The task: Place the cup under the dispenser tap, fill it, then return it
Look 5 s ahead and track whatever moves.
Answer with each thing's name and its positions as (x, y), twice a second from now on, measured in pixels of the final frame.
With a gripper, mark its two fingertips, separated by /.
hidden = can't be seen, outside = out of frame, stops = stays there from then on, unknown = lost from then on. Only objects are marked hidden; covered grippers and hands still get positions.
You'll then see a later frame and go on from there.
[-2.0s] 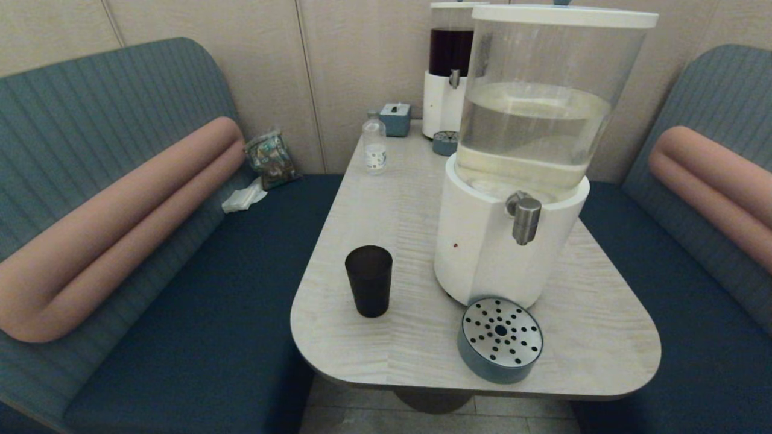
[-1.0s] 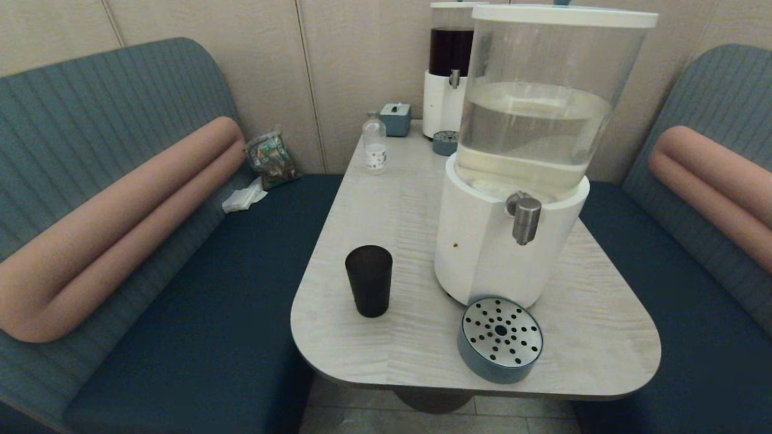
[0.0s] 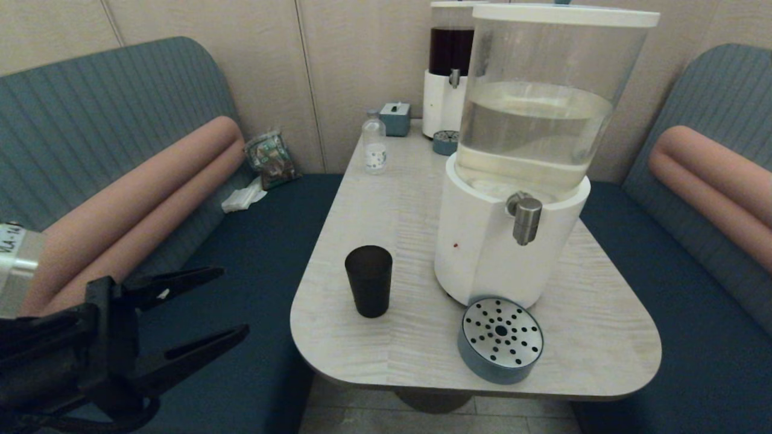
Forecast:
black plastic cup: (369, 281) (369, 281) (369, 281) (369, 281) (373, 272) (376, 266) (377, 263) (373, 252) (390, 246) (445, 255) (481, 281)
robot's left gripper: (220, 268)/(241, 322) (268, 280)/(290, 329) (296, 275)/(315, 317) (339, 262)/(356, 303) (350, 248)/(370, 283) (364, 245)/(387, 278) (376, 243)/(391, 263) (373, 237)/(388, 254) (382, 217)/(400, 236) (442, 229)/(465, 253) (478, 259)/(503, 285)

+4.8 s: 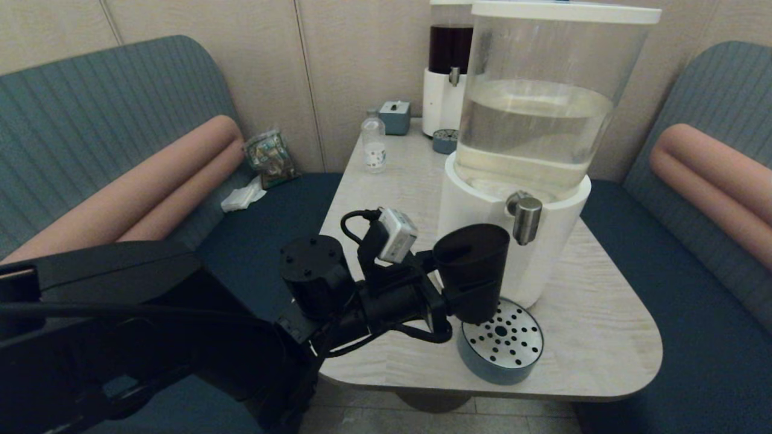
black plastic cup: (473, 272) (493, 292) (503, 300) (508, 301) stops
robot's left gripper: (468, 248)/(493, 274) (492, 270)/(517, 297) (501, 275)/(525, 300) (496, 276)/(528, 309) (490, 275)/(530, 317) (473, 287)/(516, 338) (435, 282)/(478, 337) (220, 231)/(221, 232) outside outside outside

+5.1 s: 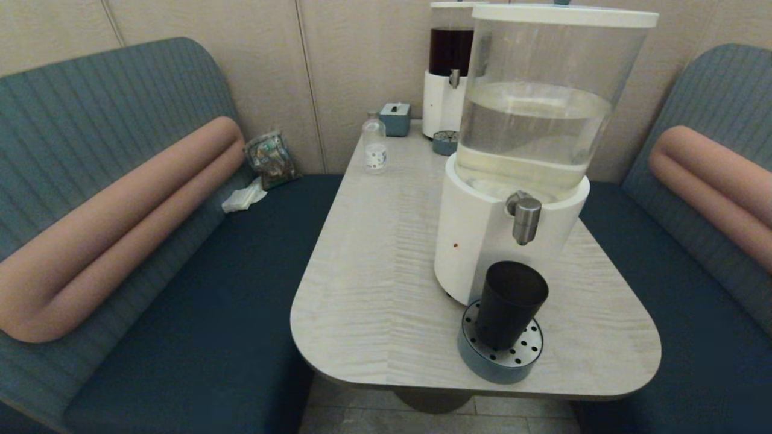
robot's right gripper: outside outside outside outside outside outside outside (690, 158)/(691, 157) (588, 162)/(589, 161) (561, 180)/(562, 179) (545, 185)/(546, 185)

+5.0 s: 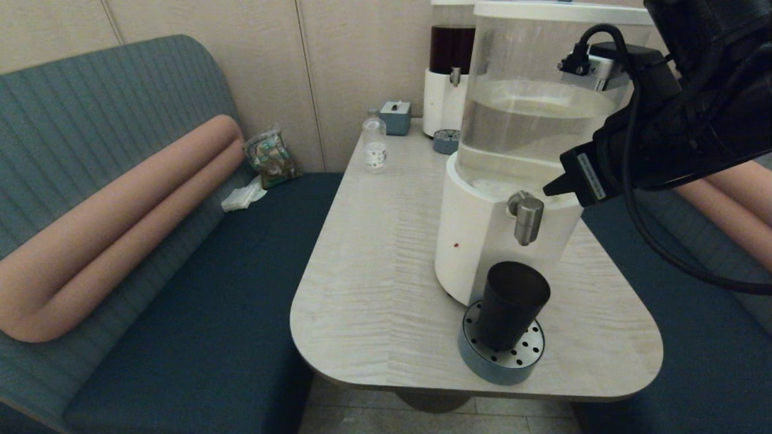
robot's right gripper: (545, 185)/(546, 185) (527, 188)/(529, 188) (514, 194)/(516, 193) (505, 192)/(506, 192) (502, 192)/(504, 191) (522, 174)/(523, 174) (572, 192)/(573, 191) (664, 204)/(665, 204) (727, 261)/(728, 260) (692, 207)/(693, 206) (588, 168)/(590, 167)

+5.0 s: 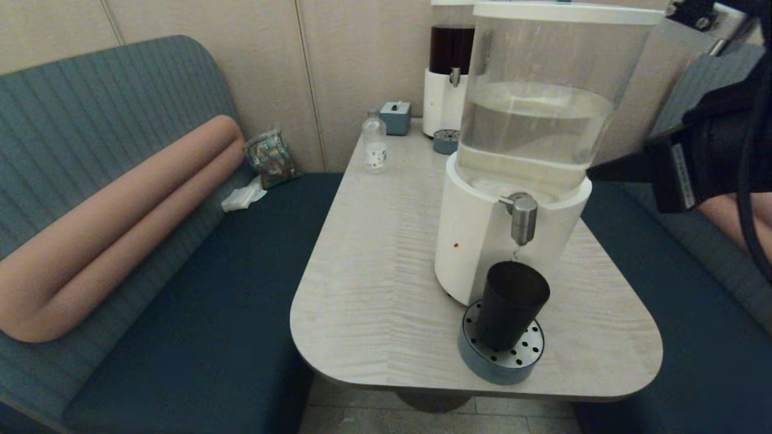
robot's right gripper: (588, 168)/(590, 167) (541, 182)/(542, 181) (517, 195)/(519, 194) (500, 185)/(502, 184) (494, 193)/(496, 192) (485, 205)/(486, 204) (484, 199)/(485, 198) (484, 195)/(485, 194) (483, 196)/(485, 195) (484, 200)/(485, 199) (491, 197)/(493, 196)

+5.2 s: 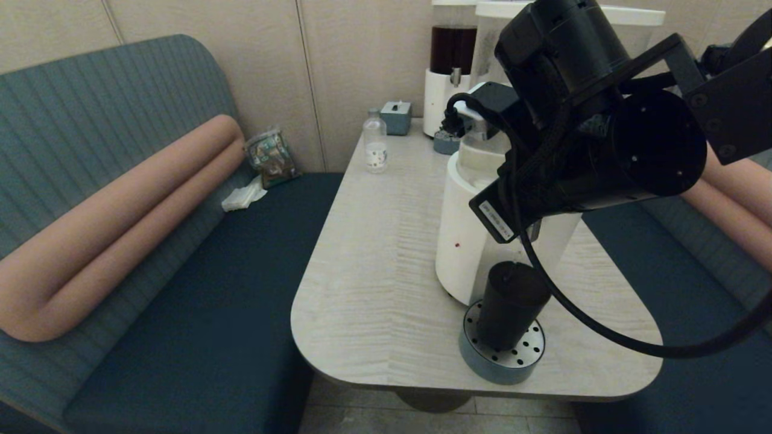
robot's right gripper: (492, 197)/(494, 196) (496, 195)/(498, 194) (501, 193)/(502, 192) (506, 193)/(508, 192) (508, 193)/(509, 192) (509, 194)/(510, 193) (500, 181)/(502, 180) (529, 147)/(531, 146) (763, 114)/(765, 113) outside outside

